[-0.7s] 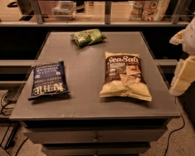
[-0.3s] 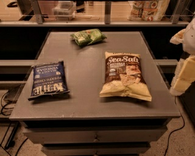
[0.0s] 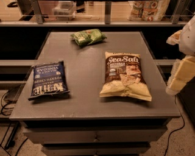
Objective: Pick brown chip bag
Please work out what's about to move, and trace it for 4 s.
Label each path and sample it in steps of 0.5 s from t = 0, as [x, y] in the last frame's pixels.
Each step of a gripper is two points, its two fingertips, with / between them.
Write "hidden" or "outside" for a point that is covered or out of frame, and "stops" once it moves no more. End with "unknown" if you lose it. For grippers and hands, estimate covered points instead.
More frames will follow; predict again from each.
brown chip bag: [125, 76] [125, 76] [125, 76] [125, 76] [125, 75] [127, 69] [129, 64] [131, 41] [135, 19]
robot gripper: [169, 92]/[168, 41] [153, 94]/[156, 48] [139, 97]/[144, 55] [129, 98]/[134, 63] [125, 94]/[129, 73] [130, 78]/[133, 65] [135, 62]/[136, 57] [146, 33]/[147, 28] [158, 1]/[160, 0]

